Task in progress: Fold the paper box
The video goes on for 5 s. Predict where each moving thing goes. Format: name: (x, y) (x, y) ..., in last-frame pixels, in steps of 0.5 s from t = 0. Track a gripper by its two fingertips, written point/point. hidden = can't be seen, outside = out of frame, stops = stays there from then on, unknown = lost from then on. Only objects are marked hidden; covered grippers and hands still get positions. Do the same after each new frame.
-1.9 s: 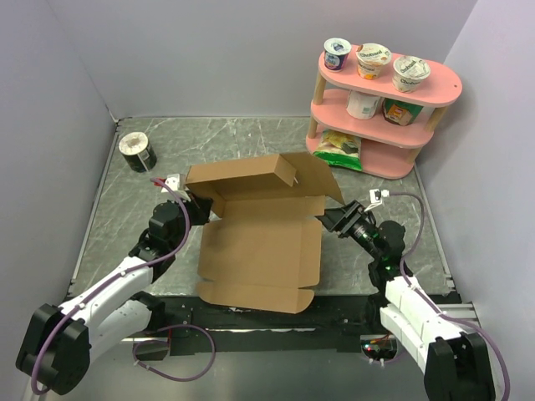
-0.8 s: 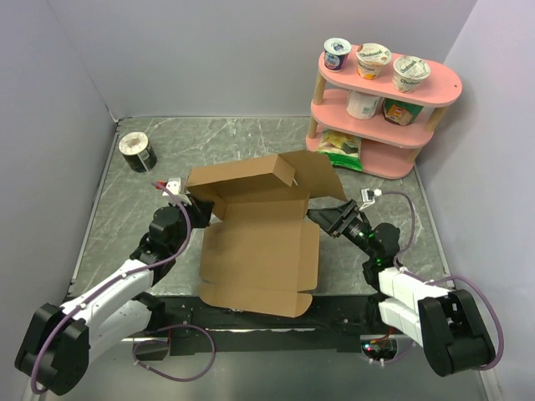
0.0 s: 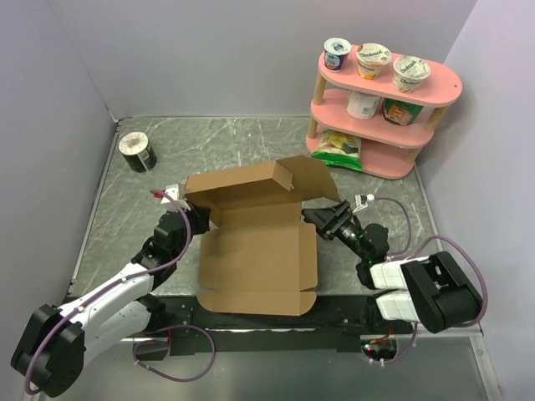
brown cardboard box: (257, 232) (258, 229) (261, 225) (262, 227) (260, 231) (259, 236) (258, 243) (257, 246) (255, 242) (253, 238) (249, 243)
robot's right gripper: (302, 209)/(305, 217) (313, 206)/(316, 205) (309, 225)/(318, 224) (310, 215)/(324, 215) (307, 208)/(322, 207) (303, 209)/(313, 208) (292, 218)/(299, 216) (284, 226)/(292, 224) (268, 233)/(295, 222) (313, 165)/(342, 162) (316, 180)/(340, 184)

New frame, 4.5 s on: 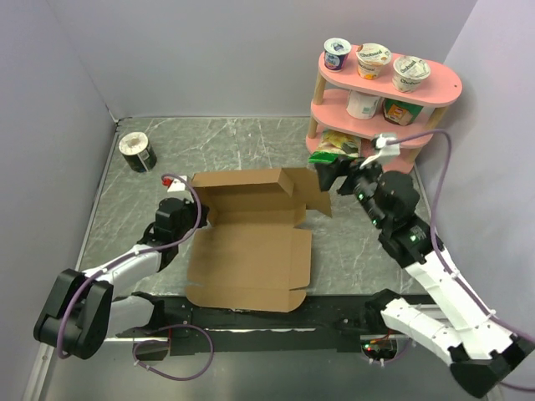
brown cardboard box: (252, 237) (249, 243) (245, 249) (244, 250) (248, 243) (250, 240) (247, 243) (244, 248) (237, 250) stops
robot's right gripper: (316, 163)/(345, 160) (316, 182)/(338, 187) (294, 199)/(316, 207) (294, 197)/(317, 212) (296, 200)/(320, 215) (296, 214)/(319, 222) (305, 205)/(326, 202) (288, 210)/(308, 199) (278, 214)/(299, 200) (269, 224)/(283, 207) (266, 228)/(284, 211)

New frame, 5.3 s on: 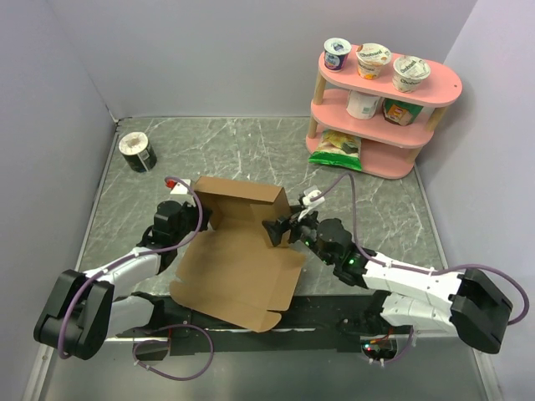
brown cardboard box: (240, 252) (251, 247) (256, 243) (260, 241) (263, 240) (266, 241) (267, 242) (267, 245) (265, 248) stops
robot's left gripper: (211, 211)/(211, 211) (212, 212)/(212, 212) (213, 212)/(213, 212) (216, 210)/(217, 210) (218, 211)/(218, 211) (220, 212)/(220, 212) (223, 213)/(223, 213) (224, 213)/(224, 213) (220, 213)/(220, 213) (222, 210)/(222, 210) (220, 209)/(220, 209)
robot's right gripper: (264, 220)/(288, 206) (276, 210)/(302, 207) (285, 208)/(303, 205) (285, 201)/(309, 194) (289, 199)/(304, 194) (301, 194)/(305, 194) (298, 192)/(310, 191) (307, 197)/(310, 197) (307, 201)/(310, 201) (313, 203)/(315, 202) (307, 206)/(314, 205)

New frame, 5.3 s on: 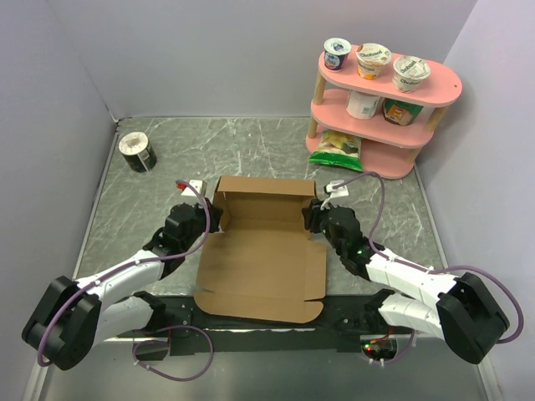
brown cardboard box: (262, 250) (266, 250) (264, 252) (268, 255) (279, 246) (280, 247) (284, 256) (289, 255) (293, 250) (293, 247) (293, 246)
robot's left gripper: (219, 209)/(219, 209) (221, 209)/(221, 209) (221, 209)/(221, 209) (225, 211)/(225, 211) (215, 208)/(233, 210) (204, 200)/(227, 203) (200, 177)/(224, 178) (215, 190)/(237, 189) (215, 186)/(236, 188) (236, 190)/(262, 200) (247, 194)/(272, 207)
robot's right gripper: (305, 208)/(314, 207) (311, 208)/(317, 208) (315, 209)/(319, 210) (320, 219)/(325, 222) (334, 217)/(334, 217) (320, 203)/(320, 203) (305, 207)/(305, 207) (288, 220)/(310, 212) (287, 207)/(302, 201) (285, 212)/(307, 203) (305, 221)/(329, 214)

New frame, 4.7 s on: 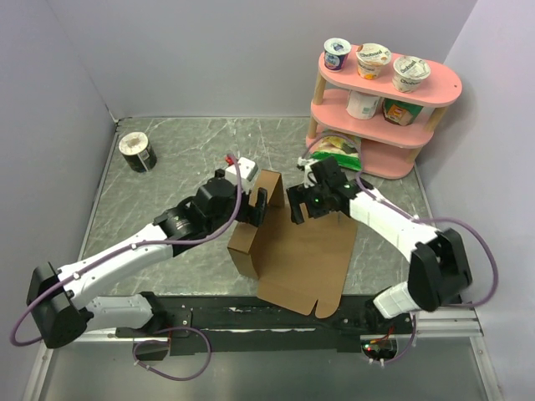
brown cardboard box: (293, 246) (293, 246) (290, 242) (278, 229) (265, 229) (270, 228) (264, 229) (262, 230) (264, 229) (267, 229) (268, 222)
robot's left gripper: (240, 192)/(267, 205) (252, 197)/(275, 209) (243, 197)/(251, 200) (220, 221)/(226, 223) (226, 235)/(231, 235) (229, 235)/(234, 234) (230, 235)/(235, 235) (230, 237)/(234, 236) (231, 237)/(235, 236) (231, 237)/(236, 236) (215, 231)/(240, 226)
robot's right gripper: (293, 219)/(316, 210) (312, 222)/(337, 216) (317, 222)/(343, 216) (332, 201)/(360, 195) (320, 237)/(341, 225) (312, 260)/(326, 240) (295, 266)/(310, 243) (279, 265)/(297, 242) (272, 280)/(291, 255) (274, 276)/(299, 257) (296, 250)/(306, 245)

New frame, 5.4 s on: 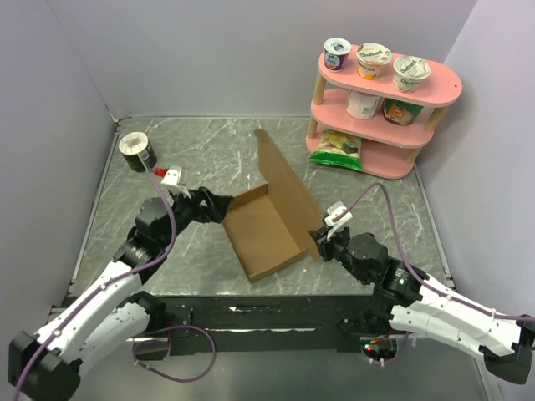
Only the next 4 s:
brown cardboard box: (273, 213) (258, 216) (256, 215) (256, 214) (256, 213) (262, 210) (269, 212) (272, 217) (273, 219)
robot's left gripper: (208, 192)/(232, 197) (200, 170)/(218, 180) (199, 165)/(216, 175) (212, 154)/(223, 166) (225, 157)/(229, 164) (235, 170)/(237, 172) (237, 177)/(237, 178) (233, 187)/(233, 187) (231, 191)/(232, 191)
robot's right gripper: (309, 231)/(312, 229) (304, 222)/(306, 220) (302, 221)/(305, 217) (301, 221)/(304, 217) (302, 220)/(304, 216) (305, 217)/(308, 213) (302, 220)/(319, 204) (313, 213)/(328, 205) (321, 213)/(327, 211)

